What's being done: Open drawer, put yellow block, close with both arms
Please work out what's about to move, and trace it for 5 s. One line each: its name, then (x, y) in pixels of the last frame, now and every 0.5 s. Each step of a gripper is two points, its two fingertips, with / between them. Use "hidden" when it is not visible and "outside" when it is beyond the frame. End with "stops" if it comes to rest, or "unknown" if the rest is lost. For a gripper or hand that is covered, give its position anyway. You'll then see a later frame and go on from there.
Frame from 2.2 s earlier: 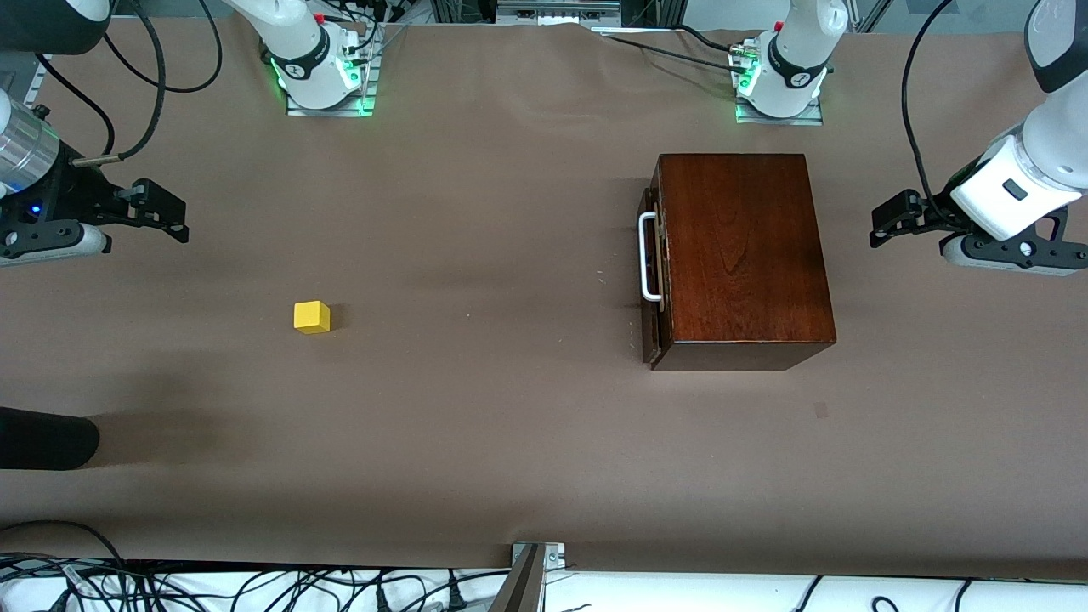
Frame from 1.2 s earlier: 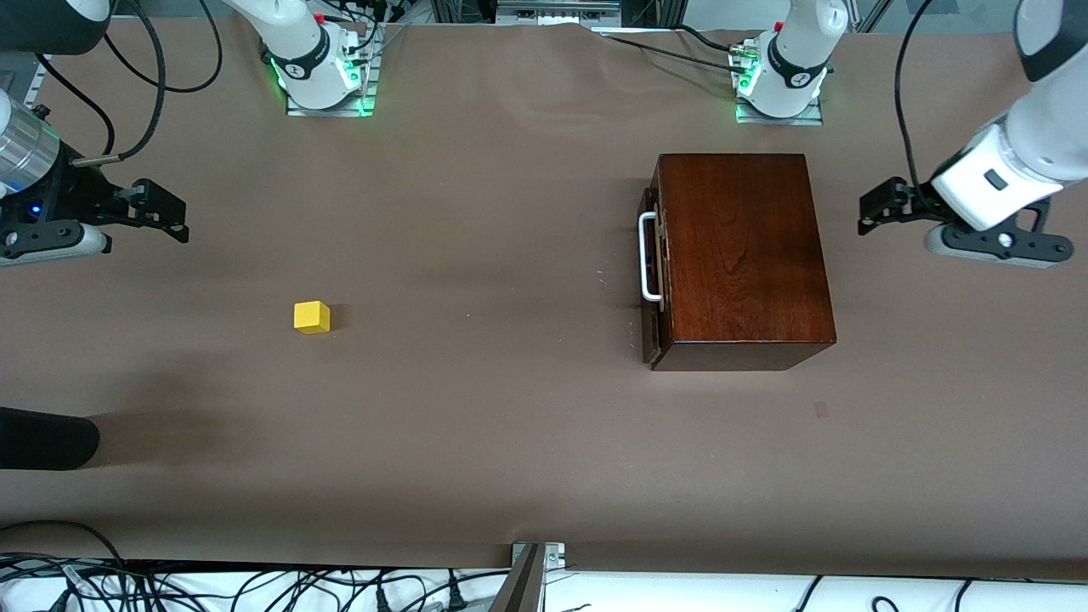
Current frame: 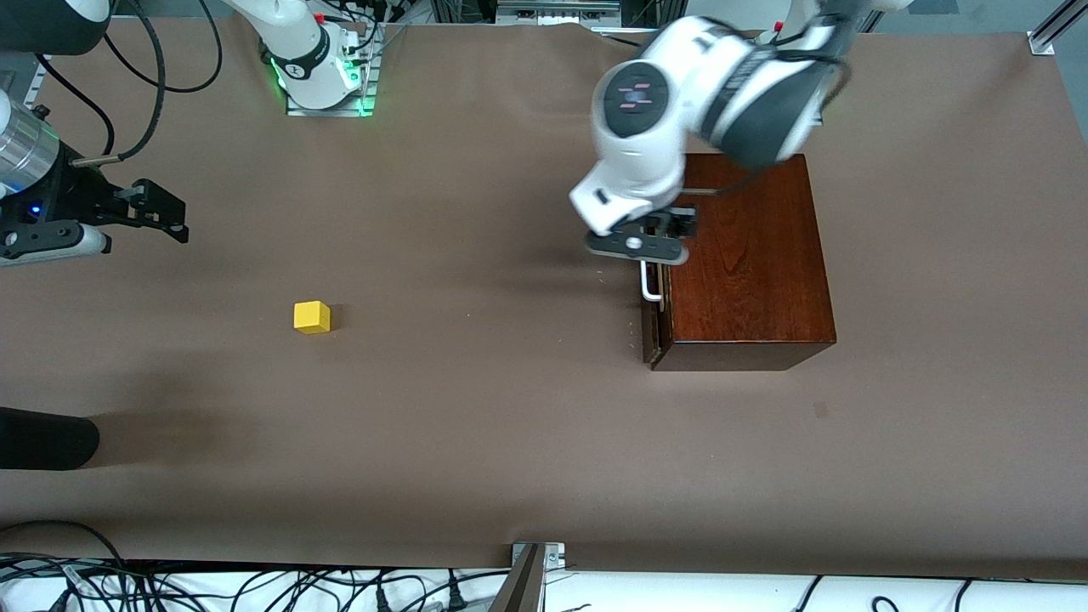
yellow block: (311, 316) (311, 316) (311, 316) (311, 316) (311, 316) (311, 316) (311, 316) (311, 316) (315, 319) (321, 322) (397, 306)
wooden drawer with white handle: (728, 260) (728, 260) (728, 260) (726, 260) (711, 260) (673, 260) (656, 260) stops
robot's left gripper: (618, 225)/(674, 232) (612, 233)/(661, 231) (607, 240)/(654, 236) (602, 251)/(647, 246) (580, 252)/(626, 249) (538, 252)/(584, 251) (523, 254)/(570, 253) (569, 239)/(623, 240) (703, 254)/(767, 254) (824, 266)/(893, 268) (884, 262)/(947, 259)
robot's right gripper: (112, 246)/(183, 237) (112, 247)/(183, 238) (113, 254)/(183, 245) (140, 277)/(206, 268) (185, 300)/(243, 288) (236, 325)/(287, 314) (266, 320)/(312, 311) (276, 317)/(320, 309) (294, 322)/(320, 317) (297, 327)/(323, 319) (370, 319)/(396, 300)

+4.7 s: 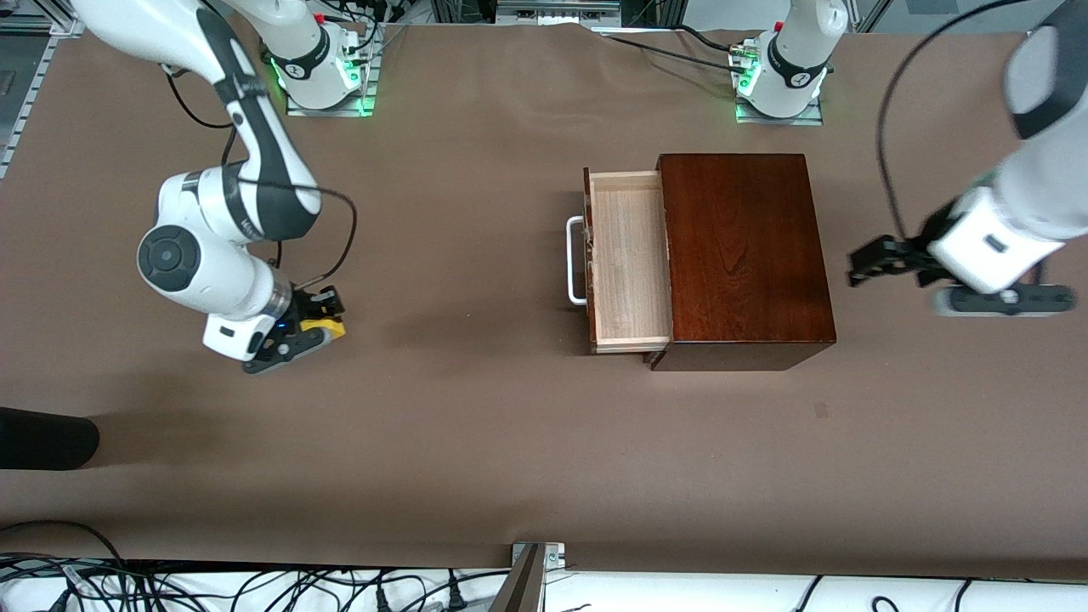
yellow block: (323, 323) (444, 295) (595, 211) (620, 204) (617, 214) (615, 222) (613, 227) stops
robot's left gripper: (857, 273)/(922, 273) (882, 251)/(946, 250) (876, 250)/(939, 250) (872, 250)/(936, 251) (862, 249)/(927, 252) (864, 249)/(929, 252) (864, 249)/(929, 252) (864, 249)/(929, 252) (860, 232)/(926, 239) (831, 201)/(892, 231) (677, 159)/(699, 214)
robot's right gripper: (309, 330)/(336, 318) (423, 303)/(445, 280) (584, 227)/(594, 200) (619, 220)/(620, 194) (625, 229)/(618, 205) (617, 237)/(611, 213) (613, 244)/(607, 220) (611, 253)/(604, 219) (608, 233)/(608, 188) (435, 301)/(470, 245) (244, 285)/(304, 234)

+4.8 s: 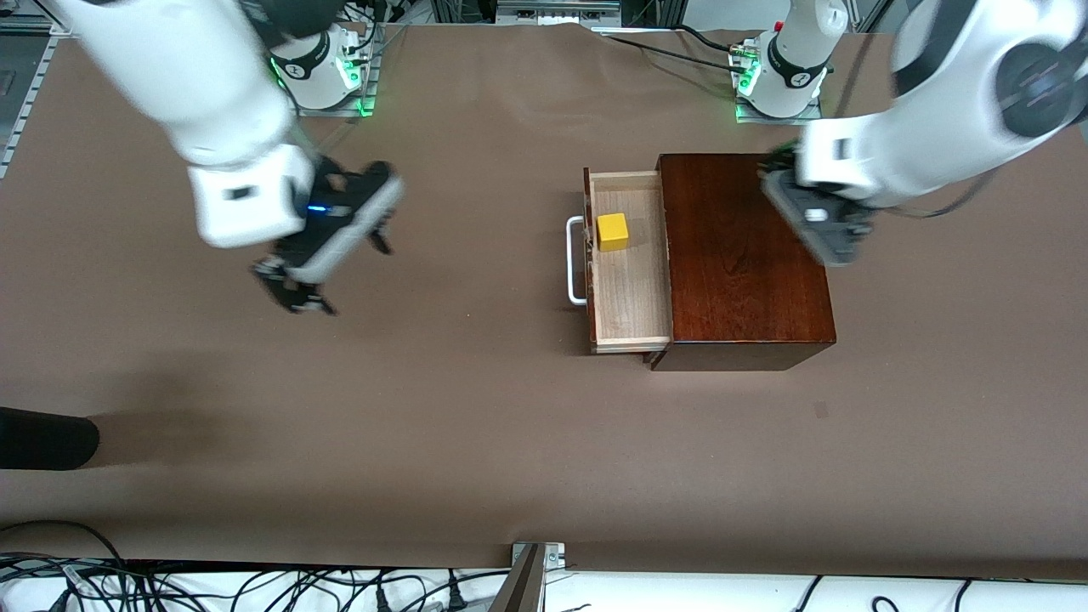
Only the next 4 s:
wooden drawer with white handle: (656, 260) (656, 260) (656, 260) (661, 260) (683, 260) (721, 260) stops
robot's left gripper: (767, 186)/(807, 235) (598, 160)/(612, 216) (544, 199)/(540, 247) (569, 216)/(566, 262) (604, 211)/(604, 259) (634, 212)/(637, 261) (646, 218)/(651, 268) (711, 227)/(730, 284) (855, 274)/(901, 328)
robot's right gripper: (328, 309)/(380, 254) (169, 247)/(236, 205) (142, 231)/(208, 207) (128, 231)/(193, 213) (115, 230)/(184, 217) stops

